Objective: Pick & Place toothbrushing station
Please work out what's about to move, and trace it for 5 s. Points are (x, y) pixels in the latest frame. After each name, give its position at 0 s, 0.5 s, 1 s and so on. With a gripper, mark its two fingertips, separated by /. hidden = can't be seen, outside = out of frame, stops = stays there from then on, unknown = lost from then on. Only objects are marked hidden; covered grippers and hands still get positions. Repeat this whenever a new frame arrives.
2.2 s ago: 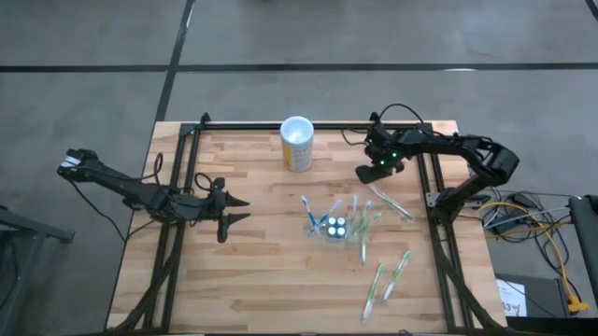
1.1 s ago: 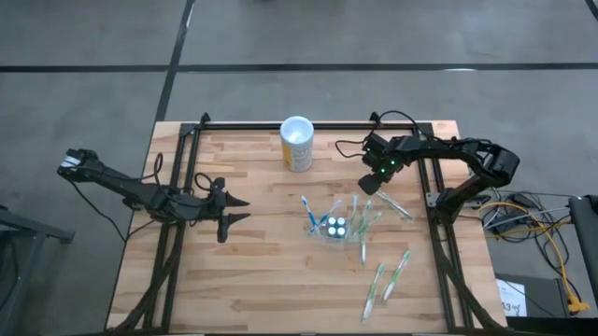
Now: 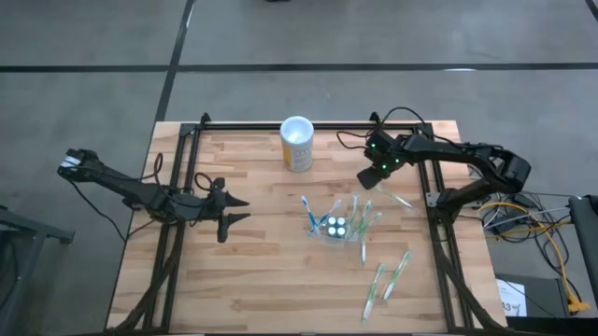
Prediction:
wrapped green and white toothbrush: (393, 196) (394, 184) (390, 174) (385, 172) (382, 196) (385, 216) (394, 230) (372, 231) (360, 231) (351, 235) (353, 232)
robot's right gripper: (367, 180)/(367, 180) (370, 160)/(370, 160) (378, 144)/(378, 144) (385, 159)/(385, 159) (389, 188)/(389, 188) (390, 211)/(390, 211) (399, 224)/(399, 224) (376, 225)/(376, 225) (361, 229)/(361, 229) (350, 236)/(350, 236) (352, 238)/(352, 238)

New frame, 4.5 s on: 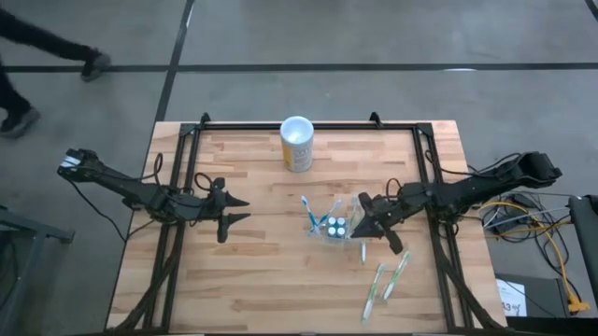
wrapped green and white toothbrush: (351, 235) (353, 232) (355, 230) (357, 229) (359, 230) (365, 227) stops
robot's right gripper: (350, 236)/(350, 236) (352, 238)/(352, 238) (355, 236)/(355, 236) (355, 237)/(354, 236) (355, 238)/(352, 232) (348, 216)/(347, 208) (372, 193)/(373, 184) (390, 194)/(394, 189) (402, 209)/(407, 206) (413, 232)/(421, 229) (420, 256)/(427, 251)

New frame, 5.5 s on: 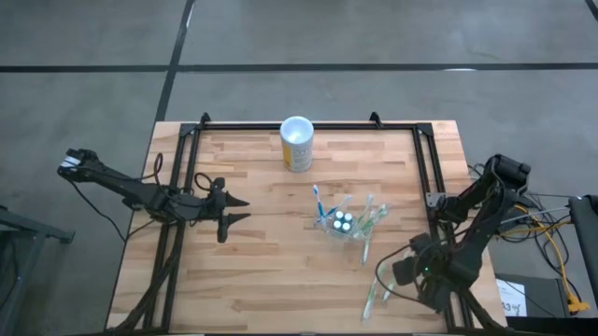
wrapped green and white toothbrush: (396, 275) (396, 275) (396, 275) (396, 275) (396, 275) (396, 275) (397, 273) (398, 271) (401, 262) (399, 257) (392, 252)
robot's right gripper: (406, 262)/(414, 260) (406, 259)/(413, 256) (410, 260)/(414, 250) (410, 261)/(407, 252) (409, 264)/(405, 256) (406, 258)/(403, 251) (407, 258)/(405, 253) (406, 257)/(406, 257) (414, 247)/(414, 246) (416, 243)/(416, 243) (409, 240)/(409, 240)

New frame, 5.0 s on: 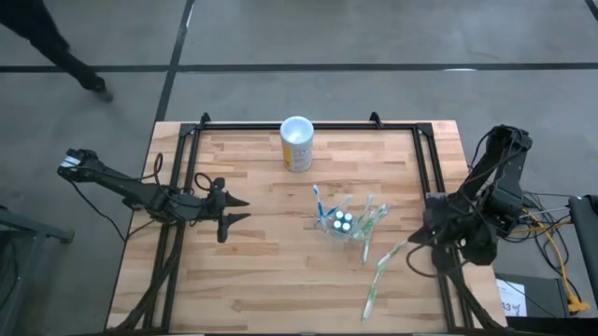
wrapped green and white toothbrush: (392, 252) (392, 255) (390, 239) (382, 235) (375, 233) (372, 228) (370, 230) (357, 272) (354, 282) (354, 280) (351, 271)
robot's left gripper: (248, 203)/(250, 213) (248, 203)/(250, 213) (248, 203)/(250, 213) (248, 203)/(250, 213) (248, 203)/(250, 213) (249, 203)/(250, 212) (249, 188)/(250, 194) (250, 190)/(251, 195) (258, 214)/(258, 217) (281, 239)/(281, 248) (302, 242)/(300, 254)
robot's right gripper: (409, 240)/(409, 240) (406, 245)/(406, 245) (398, 235)/(398, 235) (387, 236)/(387, 236) (382, 234)/(382, 234) (378, 228)/(378, 228) (375, 225)/(375, 225) (368, 264)/(368, 264) (369, 280)/(369, 280) (373, 269)/(373, 269) (372, 264)/(372, 264)

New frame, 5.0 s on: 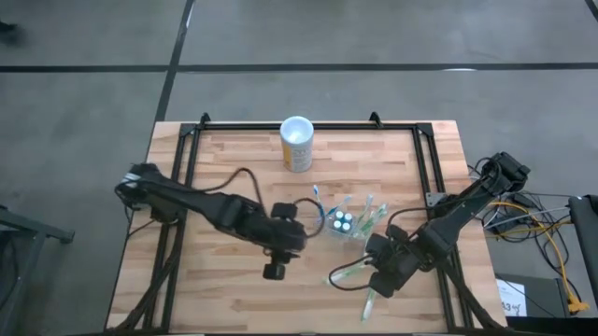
wrapped green and white toothbrush: (351, 271) (349, 267) (346, 265) stops
robot's left gripper: (302, 242)/(300, 254) (310, 261)/(309, 272) (317, 265)/(317, 275) (314, 264)/(314, 274) (309, 263)/(308, 274) (307, 267)/(307, 278) stops
robot's right gripper: (372, 264)/(372, 264) (370, 262)/(370, 262) (363, 258)/(363, 258) (358, 260)/(358, 260) (353, 261)/(353, 261) (349, 259)/(349, 259) (355, 257)/(355, 257) (351, 259)/(351, 259) stops

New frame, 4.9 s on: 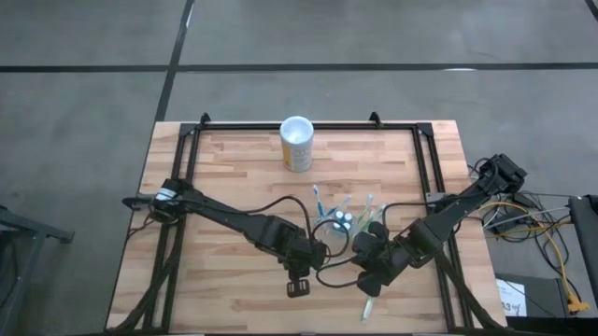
wrapped green and white toothbrush: (343, 263) (343, 263) (343, 263) (343, 264) (343, 265) (343, 265) (344, 266) (348, 264) (364, 265) (378, 257) (386, 241)
robot's left gripper: (308, 272)/(308, 274) (308, 272)/(308, 274) (308, 271)/(308, 275) (310, 272)/(309, 274) (309, 273)/(309, 275) (310, 274)/(310, 276) (310, 274)/(310, 277) (314, 274)/(314, 277) (331, 276)/(331, 278) (360, 267)/(360, 269) (368, 238)/(368, 241)
robot's right gripper: (352, 261)/(352, 261) (352, 261)/(352, 261) (352, 261)/(352, 261) (352, 261)/(352, 261) (352, 261)/(352, 261) (351, 265)/(353, 259) (348, 270)/(349, 260) (349, 270)/(348, 260) (370, 248)/(370, 239) (391, 236)/(390, 228) (395, 211)/(396, 203)

